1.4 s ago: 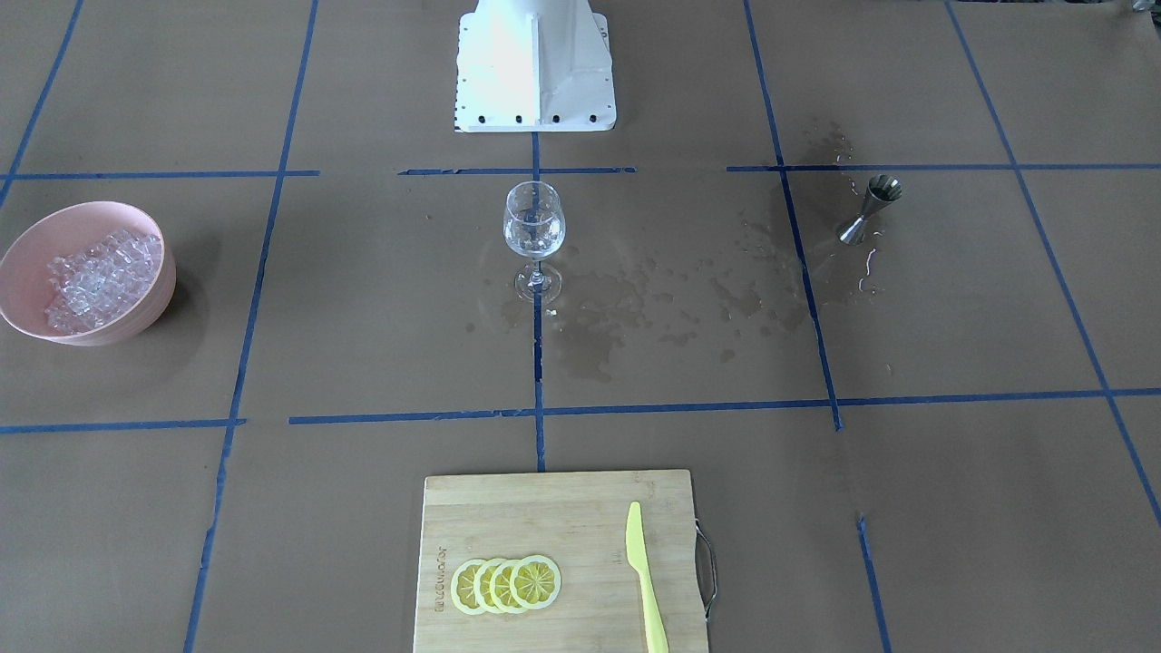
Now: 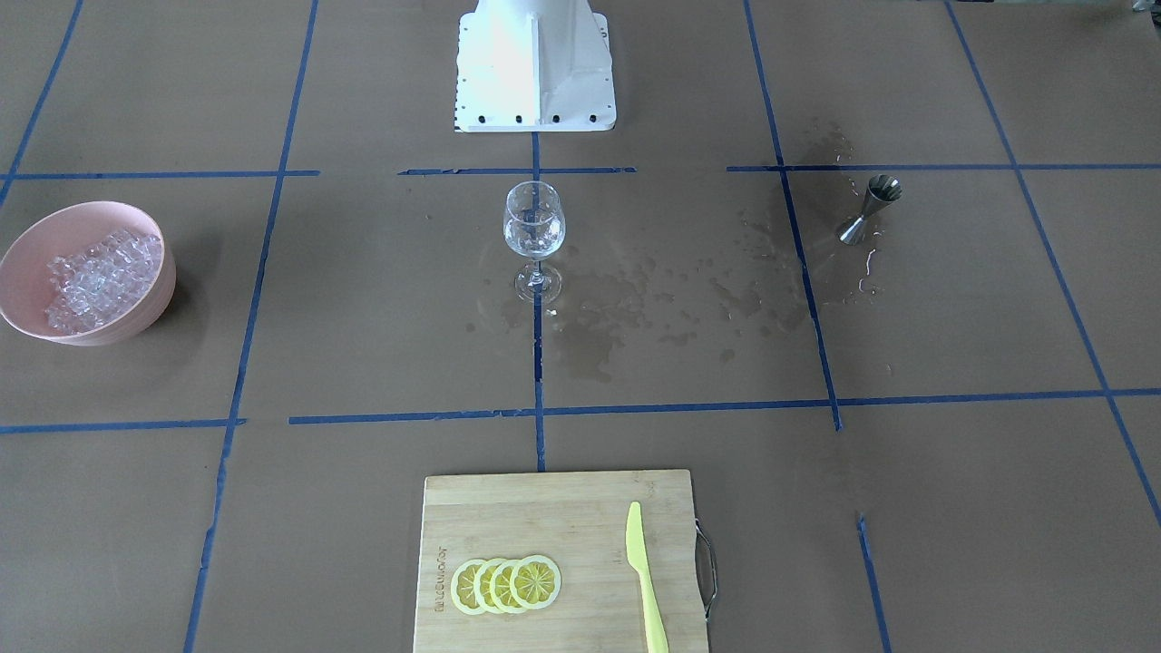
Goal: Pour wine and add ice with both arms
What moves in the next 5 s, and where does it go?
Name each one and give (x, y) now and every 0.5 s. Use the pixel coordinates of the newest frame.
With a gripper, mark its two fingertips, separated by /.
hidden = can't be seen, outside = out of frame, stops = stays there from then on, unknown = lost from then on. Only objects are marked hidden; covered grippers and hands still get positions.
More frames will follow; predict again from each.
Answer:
robot's left gripper: outside outside/(1130, 221) (1041, 241)/(978, 217) (966, 221)/(905, 195) (945, 212)/(881, 193) (920, 198)/(859, 180) (913, 194)/(854, 178) (910, 200)/(853, 186) (902, 211)/(845, 199) (892, 219)/(836, 210) (897, 220)/(845, 213)

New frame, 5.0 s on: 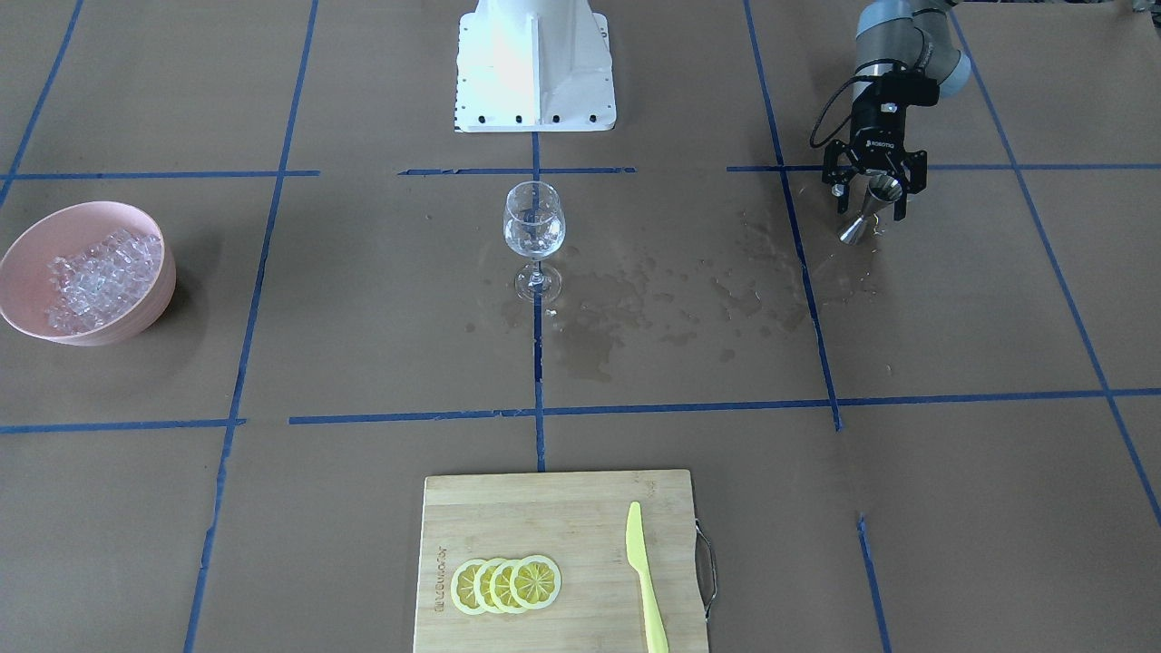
robot's left gripper: (897, 220)/(845, 213) (904, 221)/(852, 215) (897, 222)/(852, 217) (891, 222)/(849, 217) (882, 222)/(846, 218) (876, 222)/(849, 219) (876, 222)/(848, 219) (875, 222)/(850, 219) (870, 221)/(855, 219) (872, 221)/(859, 219) (867, 213)/(853, 211)

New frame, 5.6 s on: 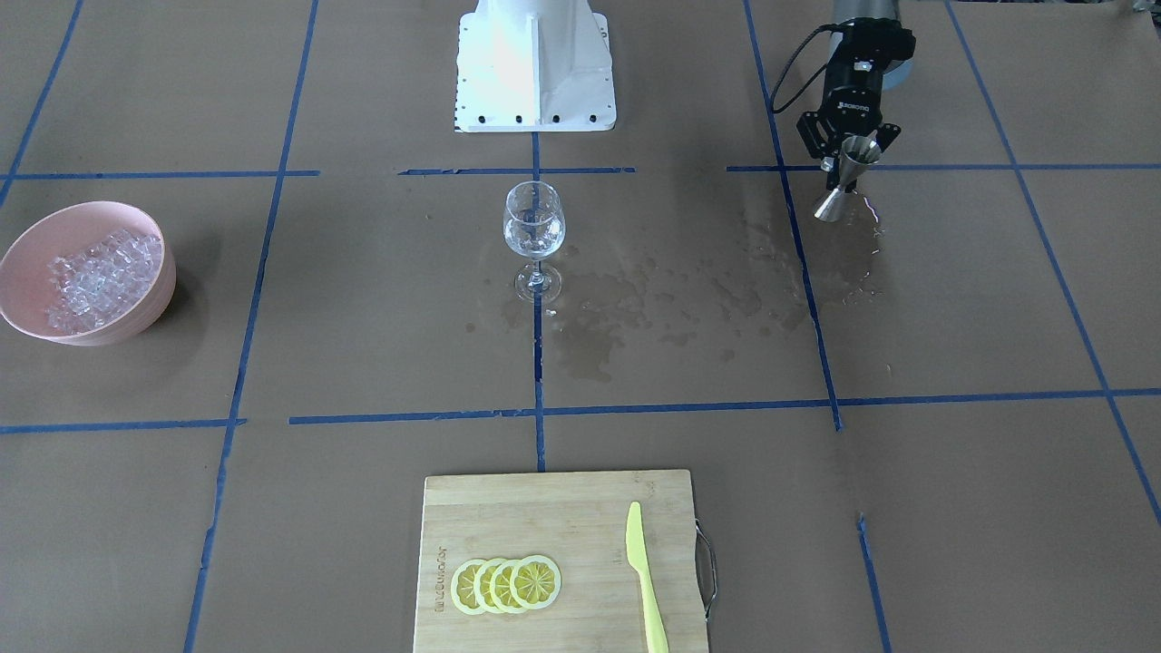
steel jigger: (847, 178) (742, 165) (686, 169) (641, 175) (619, 178) (596, 182) (580, 186) (579, 187) (578, 189) (583, 190) (640, 190)
robot's left gripper: (830, 189)/(815, 186) (742, 177)/(726, 176) (703, 187)/(687, 188) (653, 185)/(638, 188) (618, 184)/(606, 189) (602, 191)/(593, 197) (590, 190)/(585, 198) (588, 195)/(585, 203) (585, 193)/(586, 202) (586, 191)/(589, 200) (666, 193)/(663, 203)

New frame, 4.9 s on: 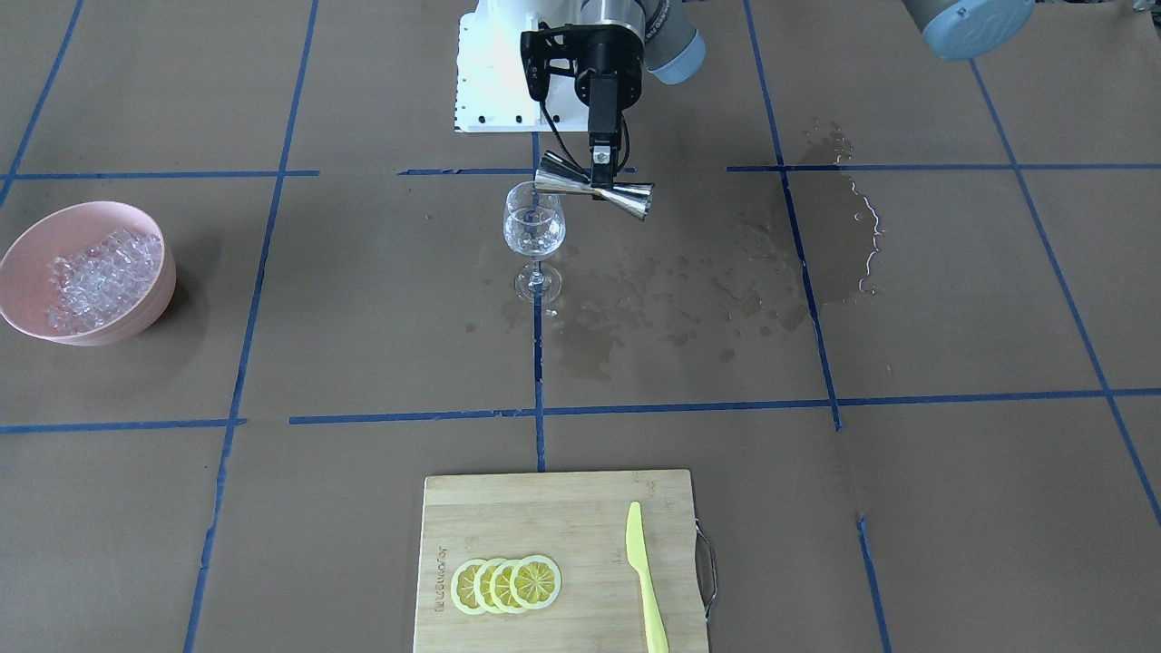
steel jigger: (593, 189) (756, 194) (836, 189) (855, 178) (874, 167) (886, 168) (895, 174) (903, 180) (912, 187) stops
robot's left gripper: (632, 189)/(630, 199) (768, 200)/(761, 210) (929, 187)/(918, 197) (959, 182)/(942, 188) (894, 177)/(878, 176) (878, 176)/(864, 173) (879, 187)/(866, 183) (913, 193)/(899, 191) (918, 201)/(904, 197) stops

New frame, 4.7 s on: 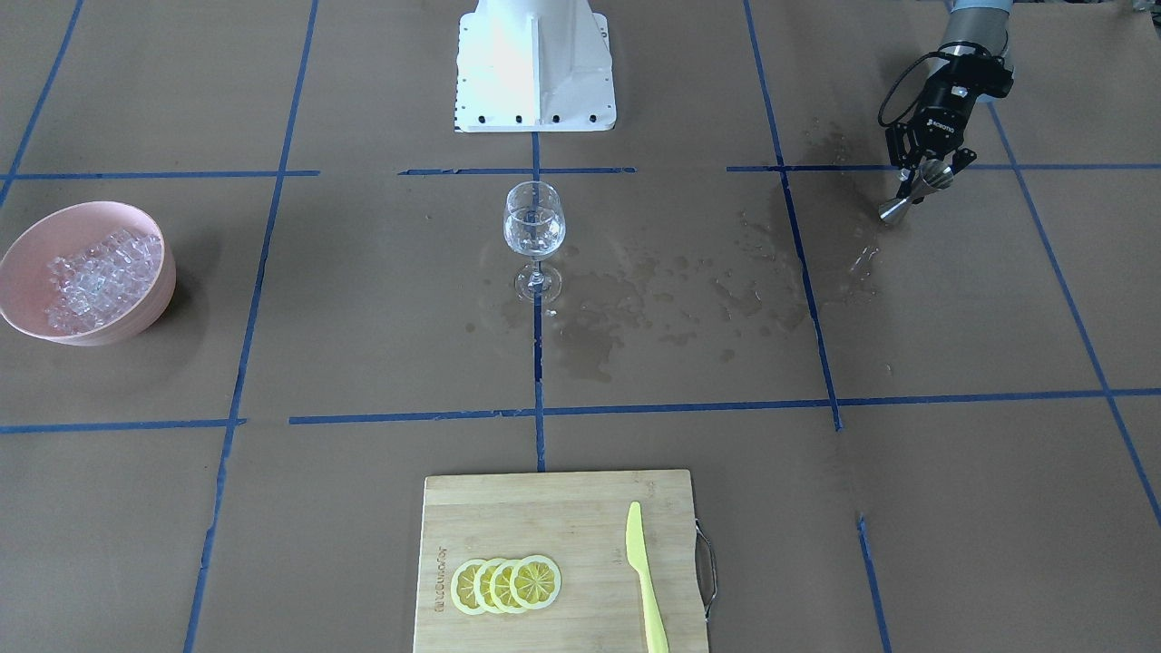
robot's left gripper: (915, 203)/(903, 198) (915, 204)/(903, 199) (914, 203)/(898, 197) (932, 202)/(881, 181) (949, 186)/(897, 158) (1008, 180)/(952, 152) (1090, 197)/(1021, 180) (1152, 264)/(1070, 249) outside/(1134, 291) outside/(1153, 293) outside/(1134, 263)
robot's right gripper: outside outside outside outside outside outside outside outside outside outside (14, 293)/outside

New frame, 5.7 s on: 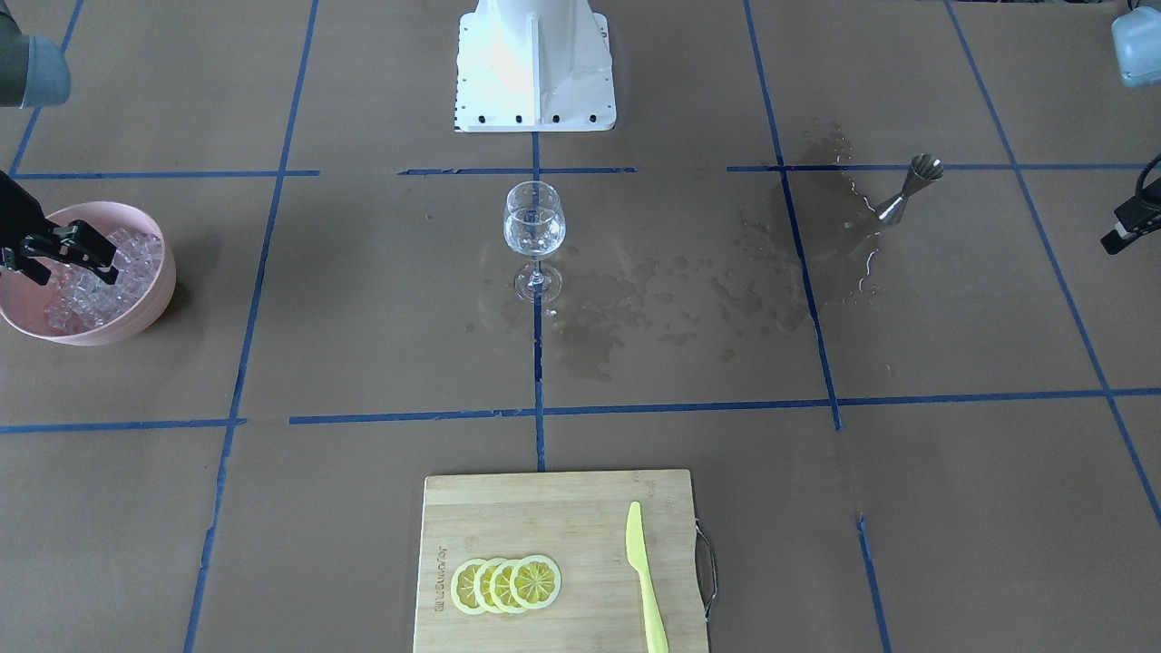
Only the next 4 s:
clear ice cube: (123, 268) (131, 267) (139, 265) (301, 229) (478, 189) (530, 184) (532, 213) (533, 230) (533, 230)
robot's left gripper: outside/(1111, 247) outside/(1110, 245) outside/(1109, 241) outside/(1108, 241) outside/(1108, 241) outside/(1108, 240) outside/(1110, 240) outside outside
robot's right gripper: (117, 277)/(50, 278) (111, 285)/(77, 284) (134, 272)/(116, 273) (311, 240)/(294, 241) (511, 187)/(493, 188) (548, 182)/(529, 183) (551, 187)/(497, 187) (396, 243)/(329, 240) (92, 290)/(13, 292)

